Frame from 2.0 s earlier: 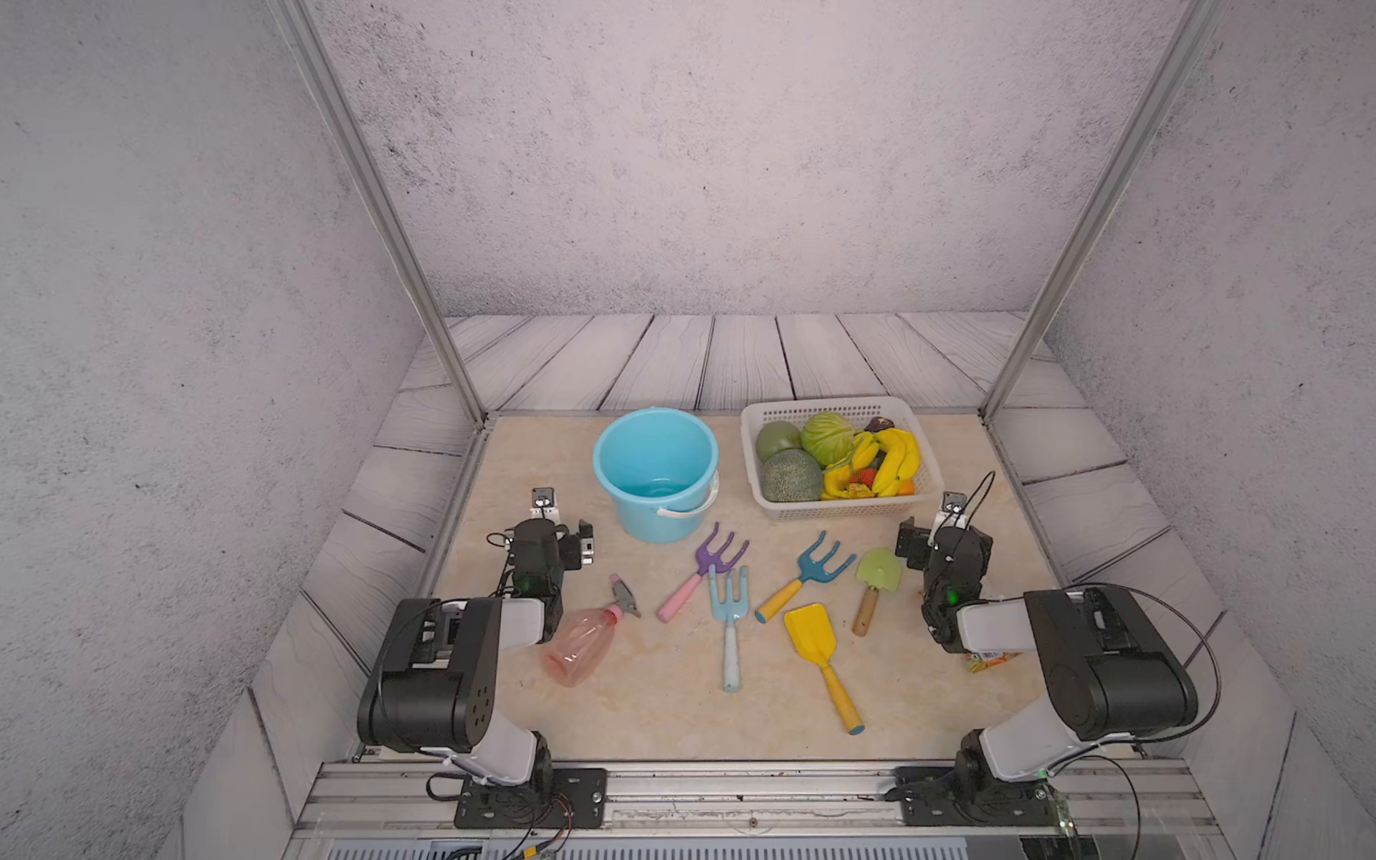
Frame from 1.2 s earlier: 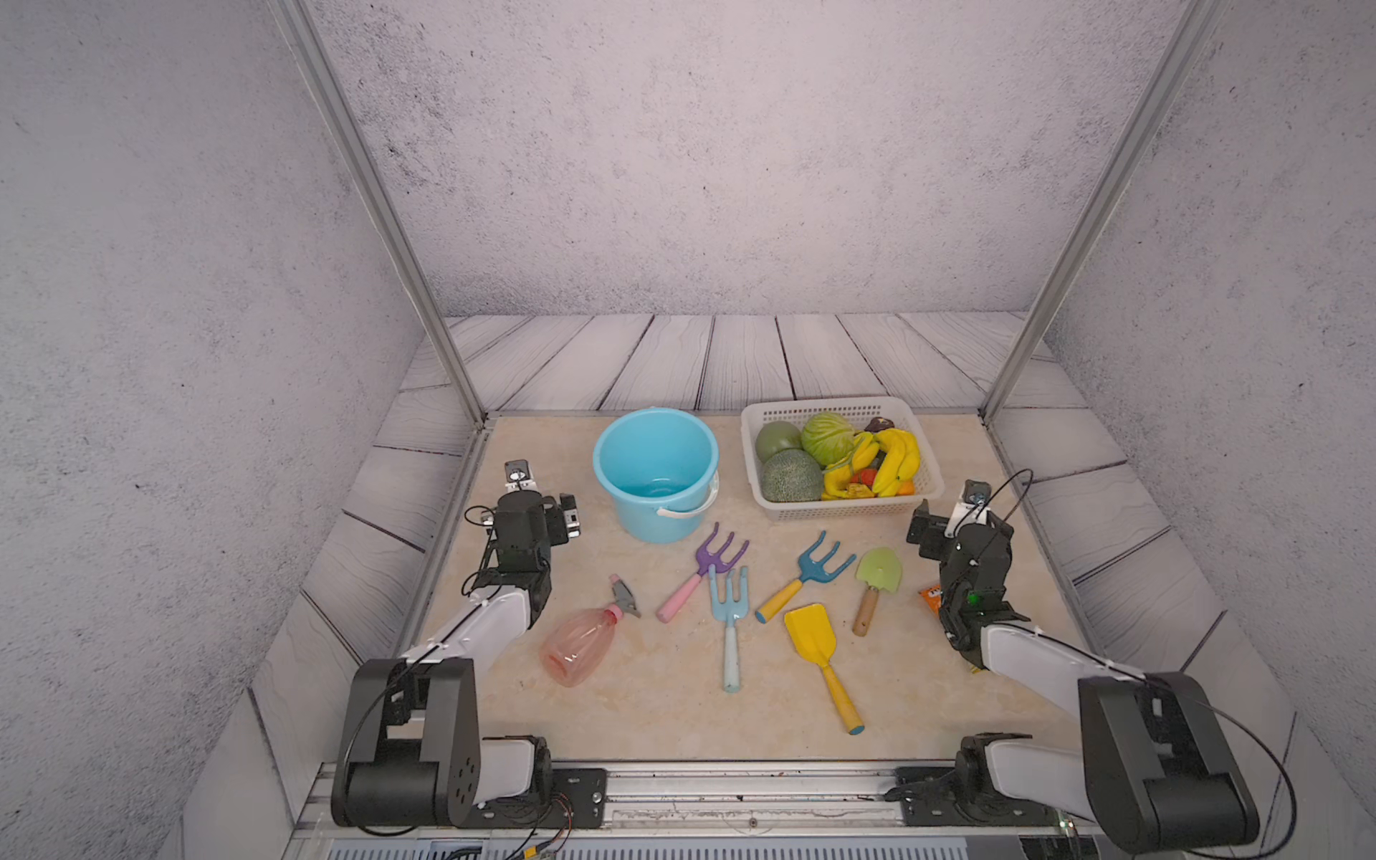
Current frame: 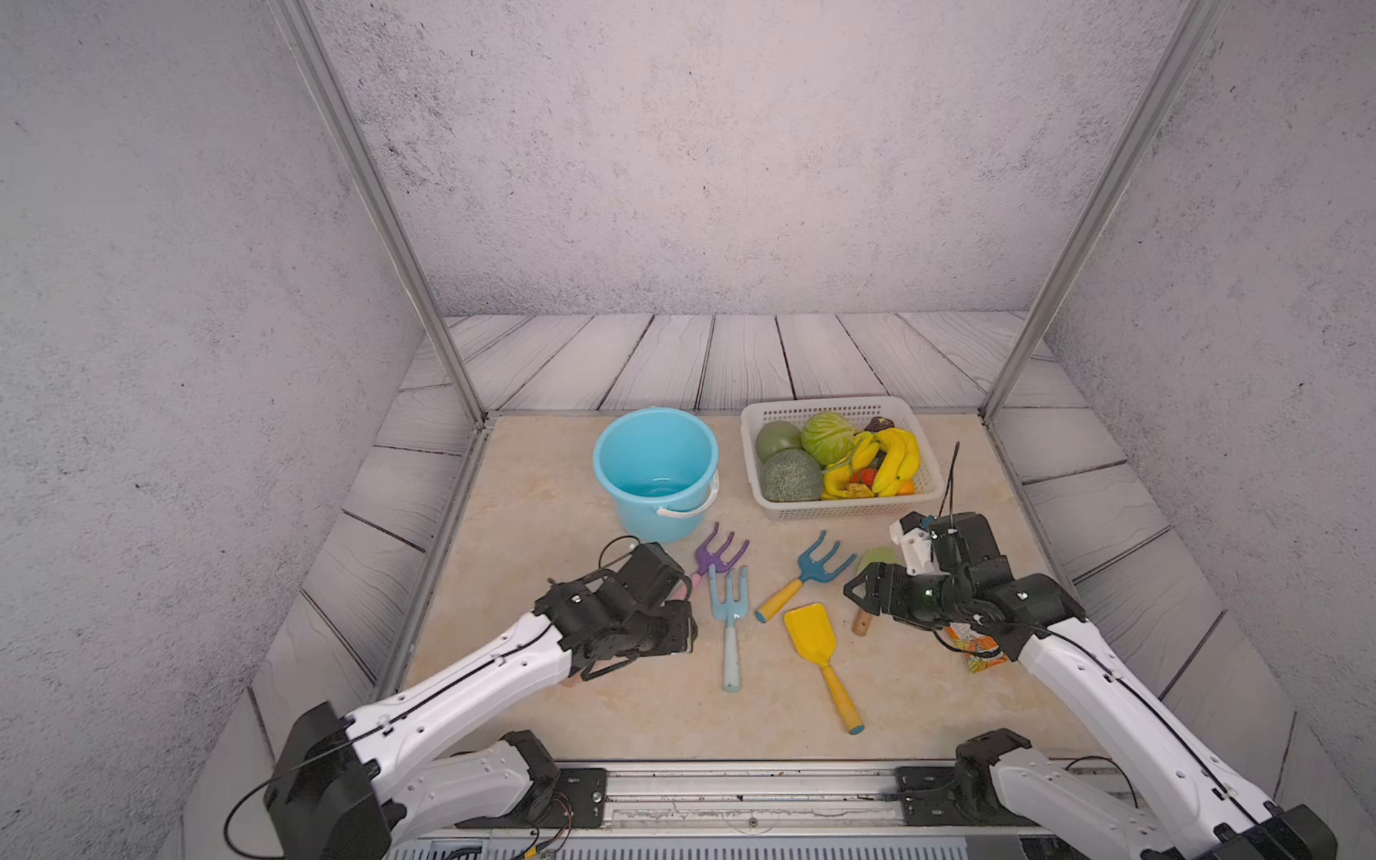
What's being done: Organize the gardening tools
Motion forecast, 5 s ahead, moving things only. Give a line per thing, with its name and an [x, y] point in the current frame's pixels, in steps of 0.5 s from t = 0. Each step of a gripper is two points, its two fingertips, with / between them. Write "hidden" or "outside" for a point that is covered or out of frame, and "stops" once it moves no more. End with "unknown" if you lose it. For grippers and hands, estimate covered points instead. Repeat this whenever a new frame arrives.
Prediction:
light blue hand fork: [729, 619] [729, 619] [729, 619] [732, 611] [728, 541] [673, 425] [671, 419] [673, 438] hidden [649, 447] [649, 447]
robot's left gripper: [664, 634]/[695, 630] [711, 631]/[738, 632] [721, 637]/[740, 639] [725, 641]/[736, 642] [728, 552]/[741, 553] [653, 427]/[665, 425] [662, 439]/[673, 439] [663, 462]/[674, 462] [644, 453]/[677, 454] [631, 463]/[674, 464] [655, 589]/[697, 595]
robot's right gripper: [845, 590]/[879, 602] [852, 621]/[886, 632] [850, 619]/[884, 631] [850, 619]/[885, 632] [852, 620]/[886, 631] [841, 628]/[875, 635] [842, 630]/[877, 637] [840, 628]/[876, 635] [839, 621]/[875, 626] stops

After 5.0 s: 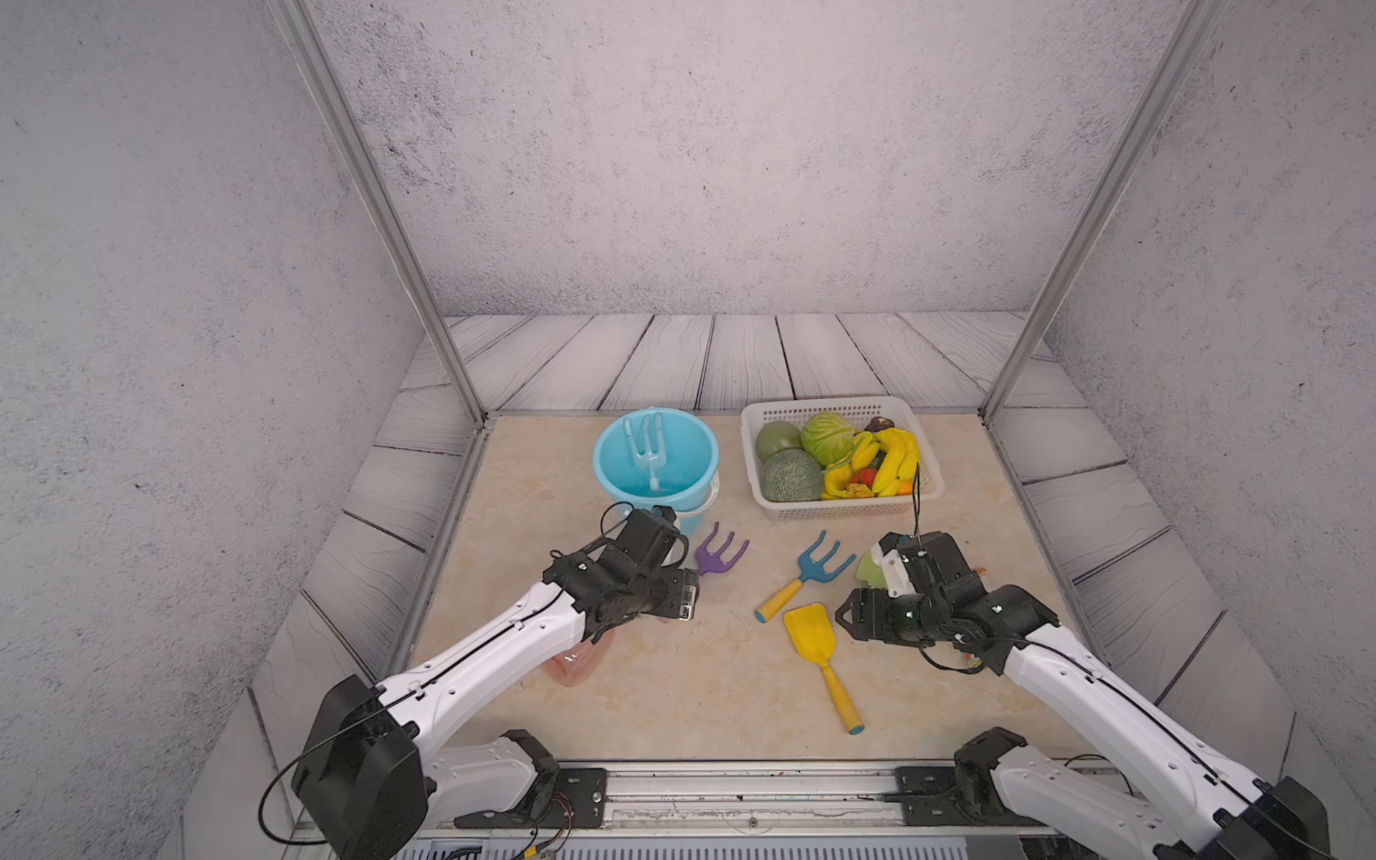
purple rake with pink handle: [703, 570] [703, 570] [703, 570] [697, 580] [699, 589] [709, 589] [721, 581] [713, 513] [662, 418] [659, 412] [662, 428]
robot's left gripper: [655, 585]/[697, 592] [662, 606]/[698, 612] [671, 606]/[694, 610] [683, 623]/[697, 626] [684, 617]/[711, 623] [700, 608]/[714, 612] [710, 604]/[721, 607] [708, 532]/[720, 535] [654, 431]/[667, 432] [654, 432]/[666, 432] [656, 455]/[667, 456]

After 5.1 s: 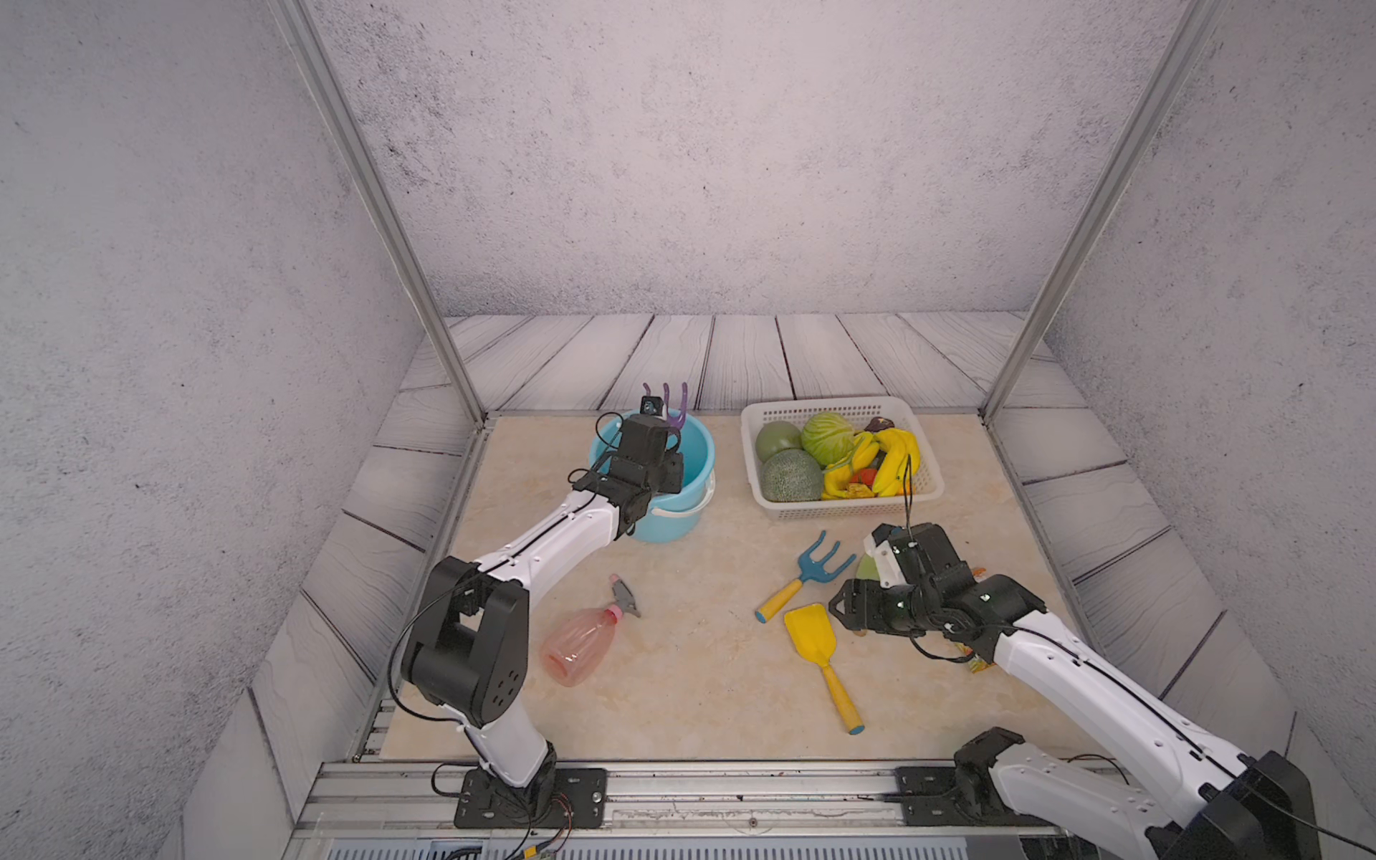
purple rake with pink handle: [662, 432] [662, 449] [662, 467] stops
yellow shovel: [821, 660] [821, 660] [821, 660] [821, 660] [821, 660] [821, 660] [826, 658] [839, 629] [801, 523] [725, 452] [674, 418]
robot's left gripper: [657, 456]/[668, 456] [652, 461]/[673, 463] [636, 437]/[673, 440] [634, 514]/[675, 515] [652, 623]/[691, 623] [648, 634]/[687, 632] [647, 632]/[686, 630] [633, 621]/[673, 618] [580, 589]/[629, 580] [568, 604]/[619, 591] [569, 611]/[619, 598]
robot's right gripper: [829, 608]/[866, 613] [830, 608]/[867, 613] [830, 600]/[867, 605] [841, 616]/[878, 619] [833, 667]/[865, 667] [820, 684]/[847, 681] [826, 683]/[844, 680] [839, 650]/[852, 649] [796, 545]/[809, 542] [695, 447]/[707, 444] [654, 424]/[666, 423]

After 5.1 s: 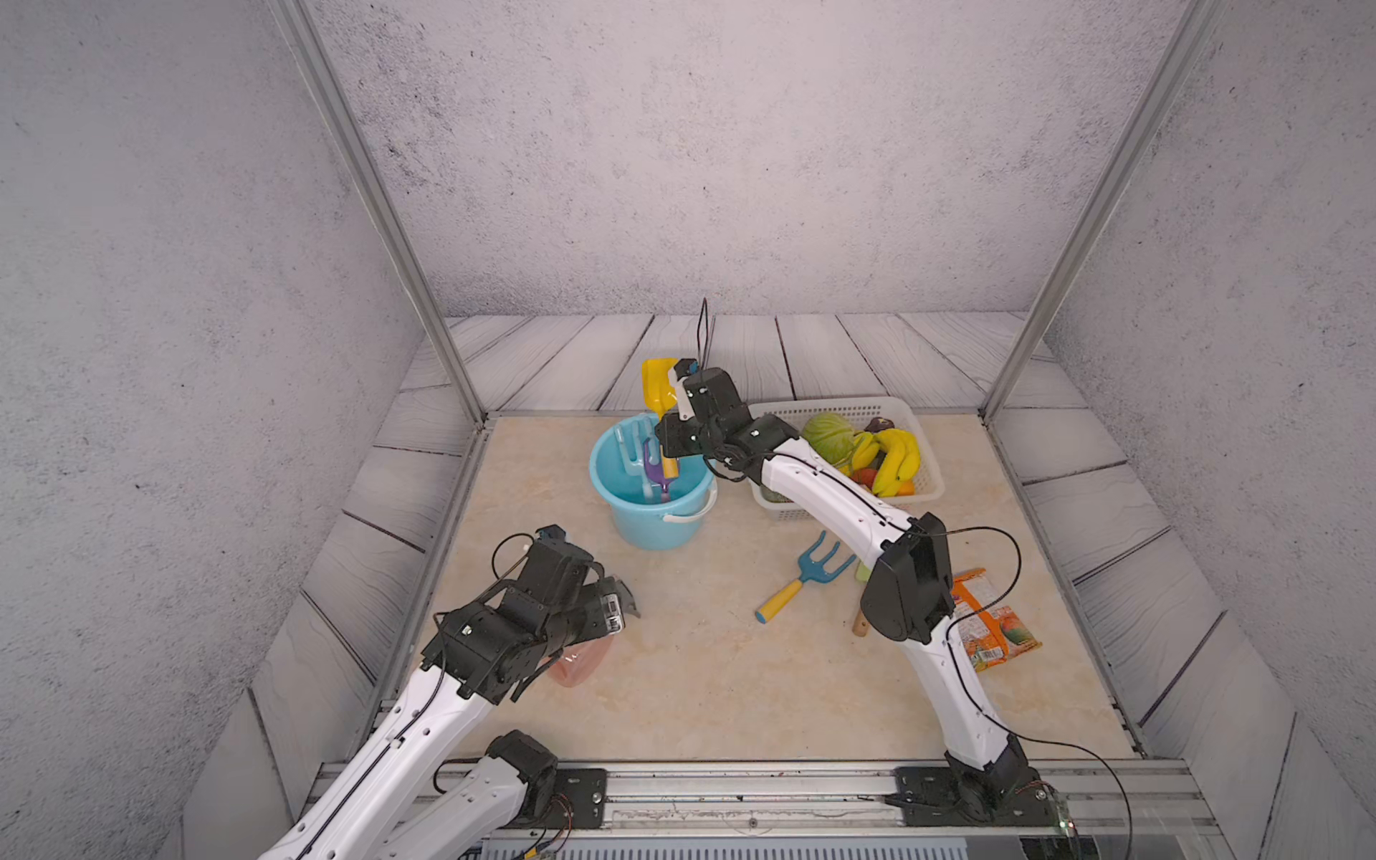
yellow shovel: [664, 411] [650, 448] [639, 473] stops
robot's left gripper: [568, 613]/[619, 599] [569, 617]/[619, 603] [567, 616]/[622, 601] [582, 608]/[636, 597] [649, 598]/[699, 601] [733, 576]/[783, 589] [763, 579]/[801, 594] [763, 587]/[800, 602] [766, 590]/[797, 604] [766, 591]/[789, 602] [773, 582]/[798, 594]
robot's right gripper: [652, 430]/[664, 428] [651, 444]/[664, 443] [647, 451]/[674, 447] [676, 446]/[712, 440] [781, 527]/[819, 526] [857, 577]/[898, 583] [871, 594]/[913, 604] stops

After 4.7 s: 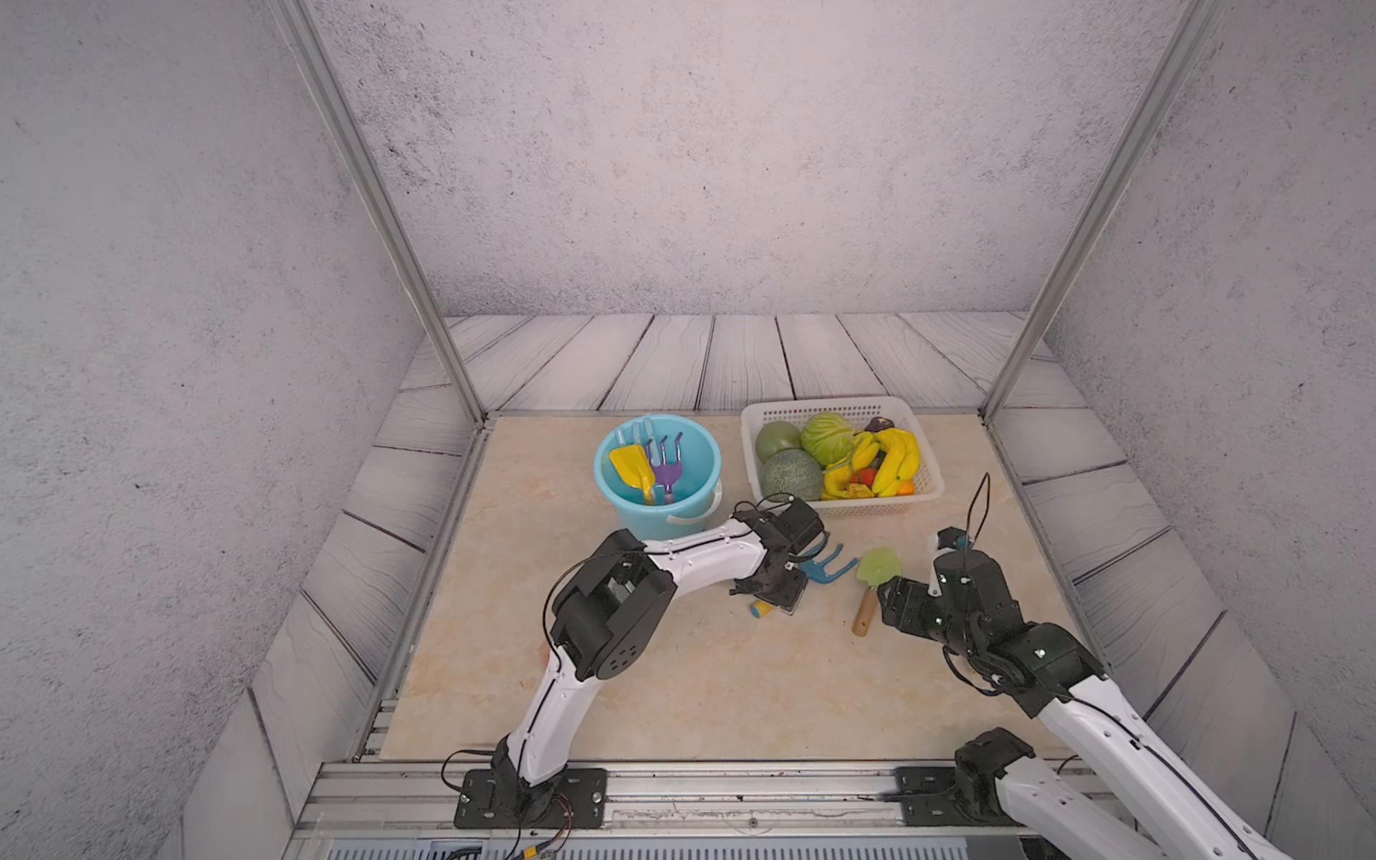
blue rake with yellow handle: [804, 576] [801, 575] [783, 545] [742, 474] [694, 421] [675, 430] [675, 456] stops
robot's left gripper: [763, 590]/[792, 604] [777, 587]/[799, 598] [781, 598]/[792, 605] [755, 548]/[769, 554] [664, 440]/[678, 441] [665, 463]/[678, 464] [658, 468]/[686, 470] [647, 457]/[687, 461] [637, 572]/[677, 576] [628, 586]/[669, 587] [624, 589]/[665, 589]
robot's right gripper: [880, 590]/[920, 600] [881, 592]/[922, 603] [882, 592]/[922, 604] [879, 581]/[919, 592] [866, 570]/[904, 579] [866, 575]/[903, 584] [863, 576]/[901, 586] [868, 586]/[907, 598] [859, 585]/[888, 596] [858, 593]/[880, 602] [868, 600]/[882, 606]

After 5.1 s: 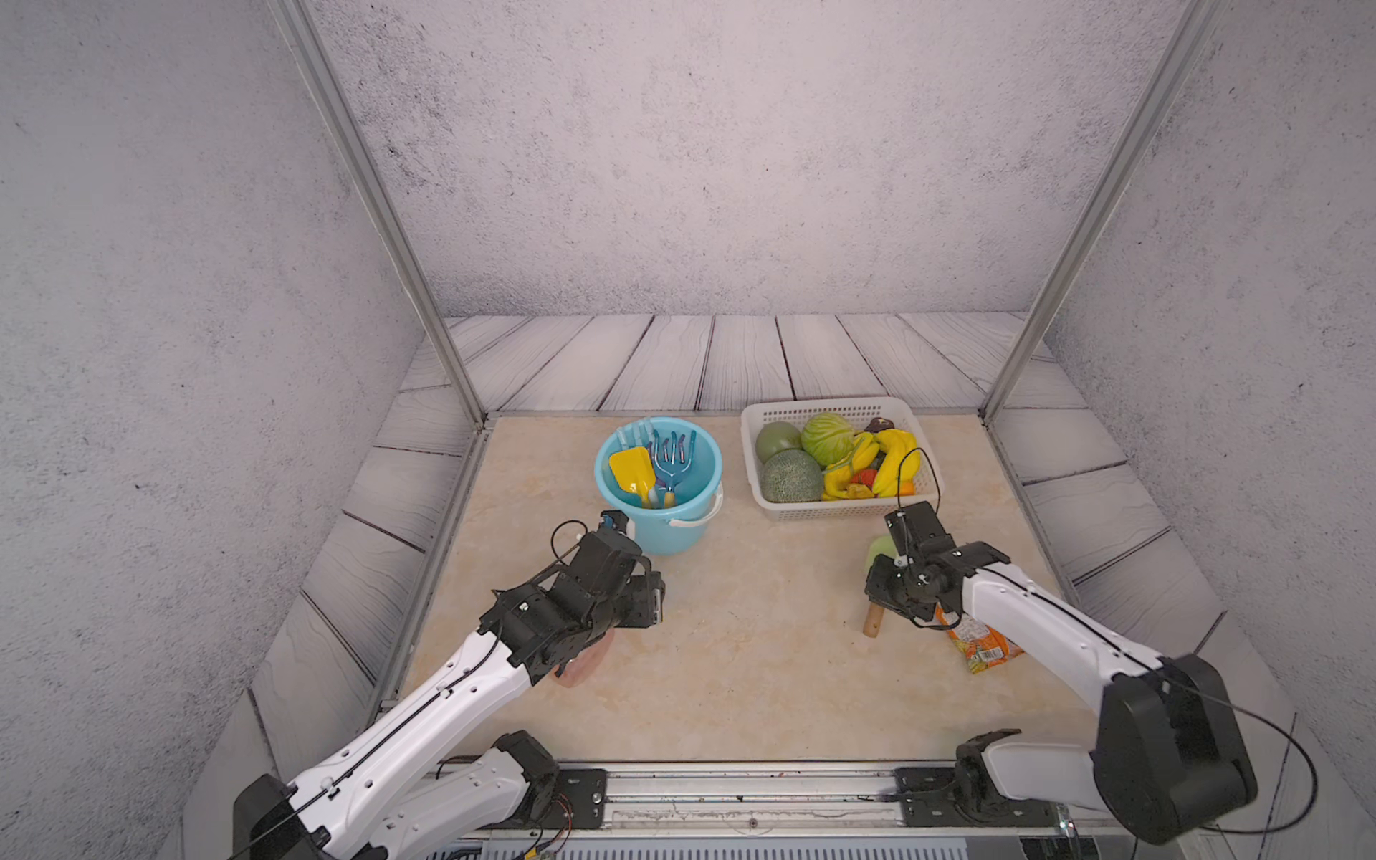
green trowel with wooden handle: [884, 580] [873, 525] [772, 446] [688, 408] [675, 430] [686, 477] stops
robot's left gripper: [623, 588]/[663, 588] [593, 605]/[641, 596] [570, 616]/[620, 598] [566, 621]/[616, 602] [564, 624]/[614, 604] [561, 625]/[615, 605] [565, 603]/[622, 590] [584, 592]/[629, 590] [594, 602]/[632, 607] [603, 609]/[635, 617] [610, 617]/[630, 624]
robot's right gripper: [872, 591]/[885, 598] [859, 542]/[873, 546] [756, 460]/[769, 461] [678, 429]/[690, 429] [663, 447]/[675, 447] [663, 454]/[688, 451] [745, 497]/[781, 489] [811, 590]/[847, 582] [829, 606]/[866, 600] [834, 610]/[871, 605] [840, 608]/[877, 603]

